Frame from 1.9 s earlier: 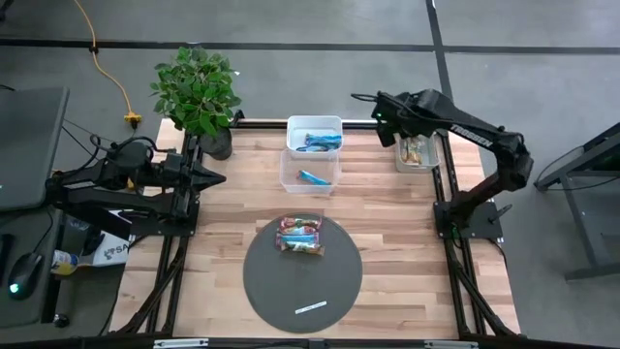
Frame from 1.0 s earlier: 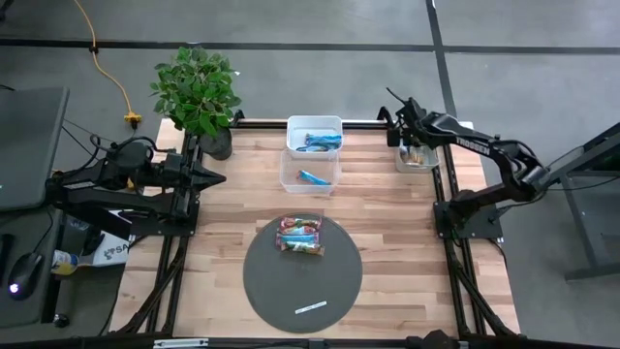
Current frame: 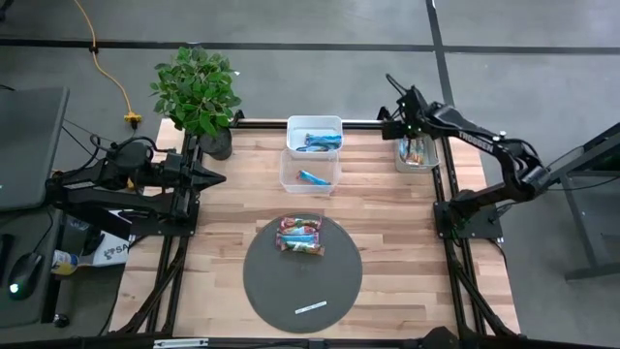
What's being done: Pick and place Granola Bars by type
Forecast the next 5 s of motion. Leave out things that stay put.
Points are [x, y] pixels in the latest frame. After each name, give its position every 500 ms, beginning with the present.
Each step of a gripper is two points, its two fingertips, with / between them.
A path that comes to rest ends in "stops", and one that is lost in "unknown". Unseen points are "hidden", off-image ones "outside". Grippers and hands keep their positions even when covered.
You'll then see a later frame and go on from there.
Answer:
robot's right gripper: [396, 132]/[405, 131] [368, 103]/[377, 98] [333, 146]/[337, 137] [301, 209]/[303, 197] [296, 244]/[297, 233] [314, 260]/[316, 247] [319, 259]/[323, 247] [317, 254]/[322, 243] [314, 254]/[318, 243] stops

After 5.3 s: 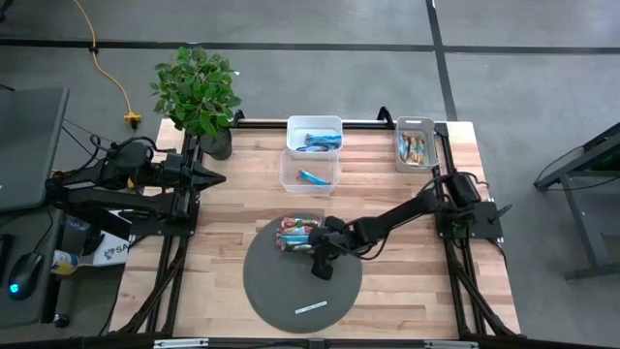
green and brown granola bar: [301, 247] [301, 248] [301, 249] [298, 256] [281, 274] [275, 255] [280, 211] [285, 167] hidden hidden hidden
robot's right gripper: [311, 256]/[314, 245] [311, 256]/[314, 246] [313, 256]/[314, 252] [308, 261]/[309, 258] [299, 280]/[299, 277] [273, 278]/[272, 274] [264, 243]/[263, 237] [296, 176]/[298, 171] [344, 132]/[348, 129] [366, 129]/[369, 127] [410, 139]/[413, 138]

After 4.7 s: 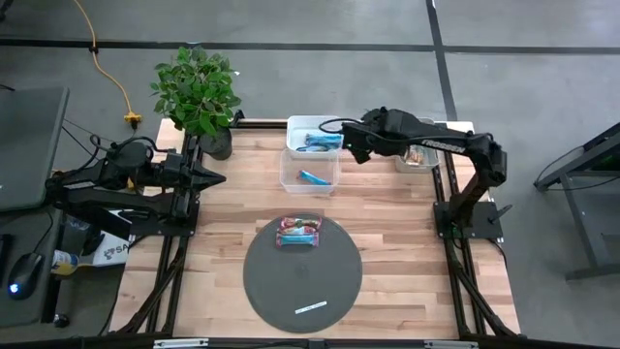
robot's right gripper: [382, 136]/[385, 134] [422, 141]/[425, 140] [418, 146]/[421, 145] [412, 152]/[416, 151] [409, 155]/[416, 154] [403, 150]/[414, 149] [394, 126]/[401, 123] [398, 105]/[403, 97] [383, 118]/[382, 102] [316, 184]/[315, 167] [301, 241]/[299, 228]

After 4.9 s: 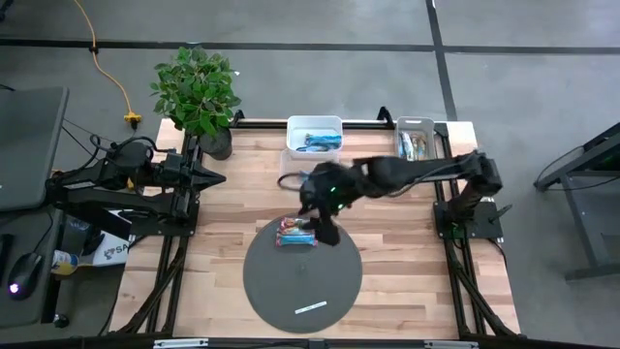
blue granola bar with red ends: [297, 239] [297, 239] [297, 239] [297, 239] [297, 239] [297, 240] [297, 241] [296, 242] [296, 244] [293, 239] [290, 224]
robot's right gripper: [299, 227]/[299, 214] [302, 252]/[301, 240] [302, 248]/[301, 235] [303, 244]/[303, 231] [304, 247]/[302, 235] [304, 246]/[303, 233] [305, 247]/[304, 234] [304, 246]/[304, 233] [306, 247]/[306, 238] [298, 253]/[298, 248] [276, 261]/[276, 256]

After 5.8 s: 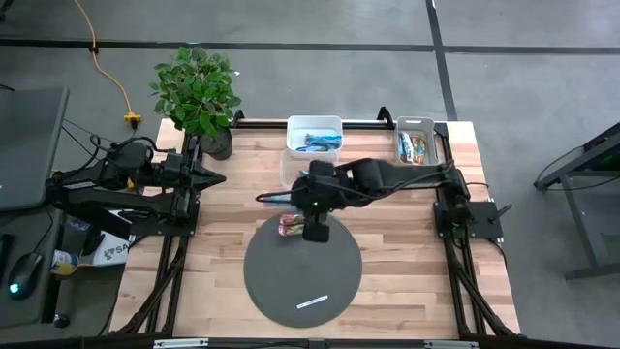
blue granola bar with red ends: [286, 201] [307, 172] [312, 170] [312, 166] [311, 165] [311, 167] [312, 170] [314, 172] stops
robot's right gripper: [299, 210]/[299, 204] [318, 178]/[319, 173] [325, 175]/[325, 171] [312, 173]/[313, 168] [316, 170]/[316, 166] [316, 173]/[317, 169] [315, 174]/[317, 170] [316, 175]/[317, 171] [314, 181]/[318, 173] [315, 185]/[318, 176] [313, 175]/[316, 166]

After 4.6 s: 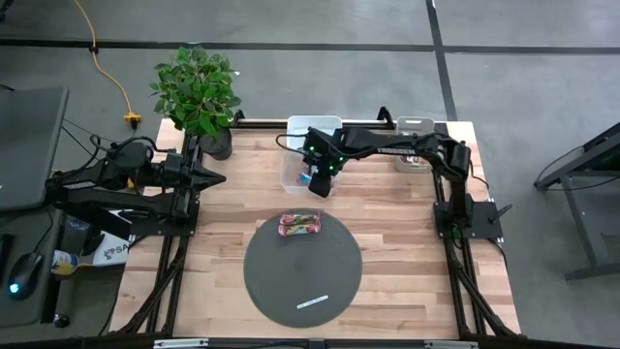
robot's right gripper: [315, 182]/[318, 174] [310, 174]/[313, 165] [297, 171]/[300, 160] [289, 204]/[289, 191] [282, 254]/[281, 241] [288, 258]/[286, 247] [296, 236]/[295, 225] [298, 234]/[297, 224] [300, 232]/[298, 222] [300, 234]/[299, 224] [301, 233]/[300, 228]

